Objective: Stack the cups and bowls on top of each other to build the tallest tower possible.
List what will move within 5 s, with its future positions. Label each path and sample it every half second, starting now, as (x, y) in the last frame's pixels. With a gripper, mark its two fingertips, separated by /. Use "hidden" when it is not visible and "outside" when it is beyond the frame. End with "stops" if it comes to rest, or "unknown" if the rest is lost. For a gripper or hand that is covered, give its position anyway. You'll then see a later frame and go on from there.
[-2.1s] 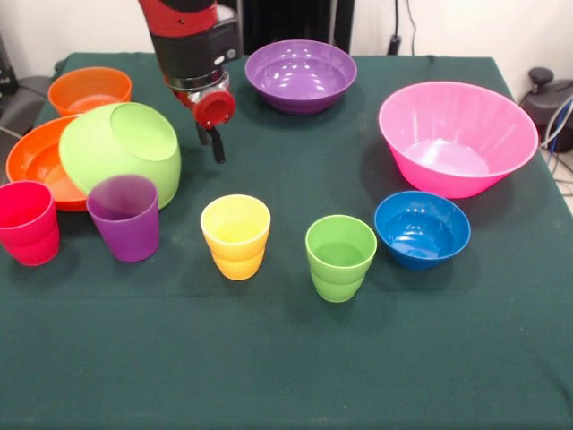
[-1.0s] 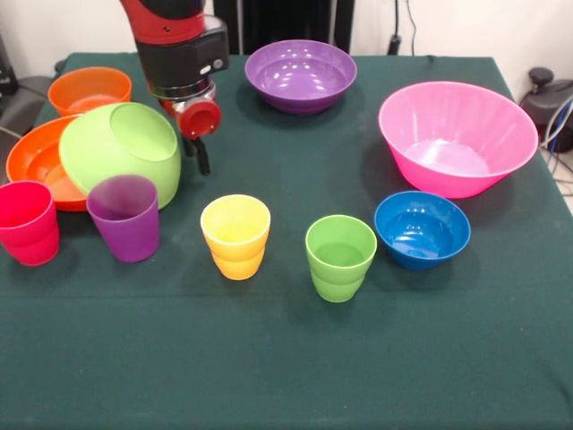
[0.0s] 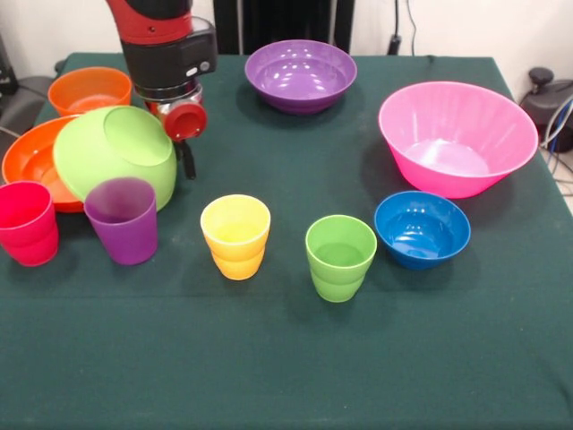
light green bowl: (116, 159) (107, 163) (98, 169) (98, 169) (94, 173) (88, 179) stops
gripper: (187, 176)/(177, 161) (175, 173)/(166, 159) (169, 172)/(160, 157) (169, 172)/(160, 157) (162, 168)/(153, 153) (139, 146)/(130, 131) (134, 141)/(125, 126) (132, 139)/(123, 125) (127, 129)/(118, 115) (133, 128)/(123, 114) (191, 138)/(177, 124)

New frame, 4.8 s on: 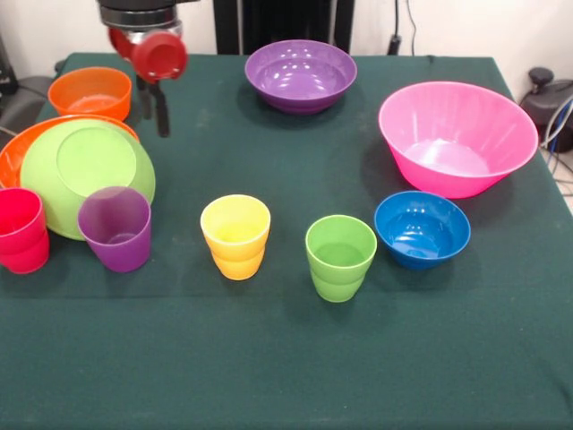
gripper: (164, 134)/(151, 120) (218, 137)/(203, 124) (267, 136)/(249, 126) (313, 137)/(288, 131) (370, 138)/(337, 138) (386, 143)/(350, 149) (410, 144)/(374, 155) (443, 136)/(407, 149) (446, 137)/(411, 151) (435, 130)/(402, 143) (425, 127)/(394, 140)

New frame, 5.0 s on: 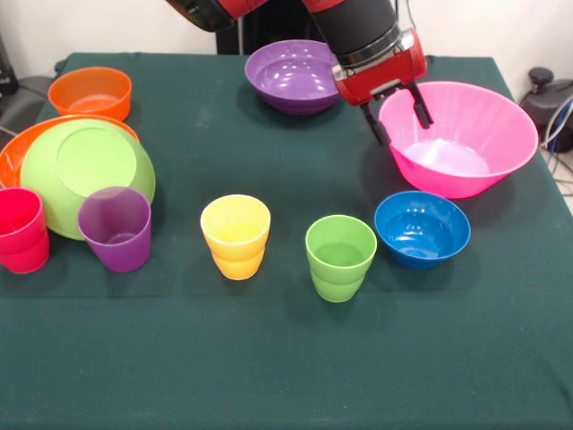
gripper: (425, 127)/(394, 140) (406, 139)/(376, 151) (395, 142)/(365, 153) (397, 142)/(367, 153) (401, 139)/(370, 151) (390, 136)/(358, 147) (391, 136)/(359, 148) (400, 137)/(369, 148) (409, 138)/(378, 149) (406, 147)/(406, 147) (403, 150)/(403, 150)

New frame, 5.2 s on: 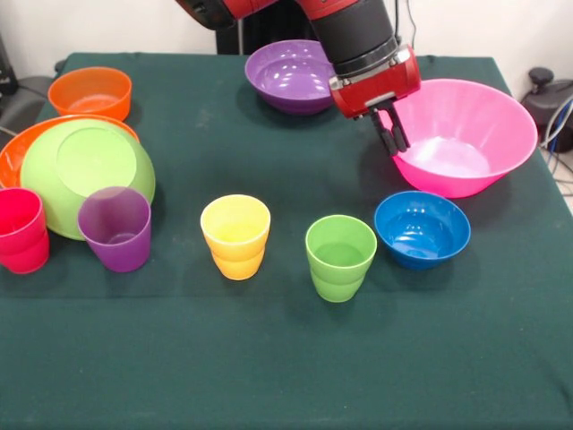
gripper: (402, 150)/(402, 150) (416, 145)/(385, 156) (411, 146)/(380, 156) (414, 148)/(384, 159) (424, 148)/(394, 158) (423, 148)/(394, 158) (416, 144)/(387, 154) (406, 143)/(375, 152) (390, 147)/(390, 147) (390, 147)/(390, 147) (394, 142)/(394, 142)

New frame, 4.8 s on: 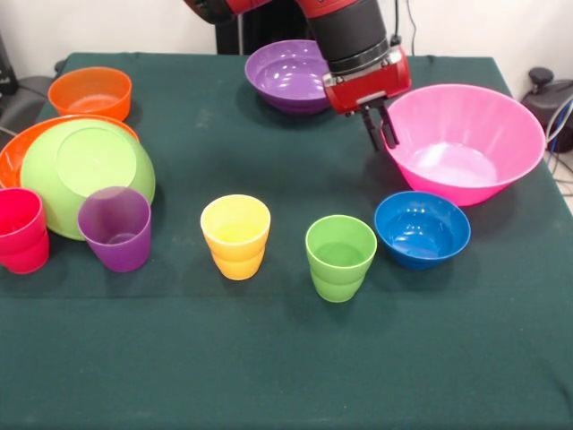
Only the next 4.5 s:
large pink bowl: (462, 144) (460, 143) (432, 131) (397, 119) (312, 129) (252, 110) (230, 86) (194, 86) (170, 107) (173, 111)
gripper: (390, 147)/(390, 147) (402, 120)/(402, 120) (382, 86)/(382, 86) (345, 72)/(345, 72) (273, 75)/(273, 75) (236, 45)/(236, 45) (215, 12)/(215, 12) (189, 6)/(189, 6) (161, 28)/(161, 28) (161, 35)/(161, 35)

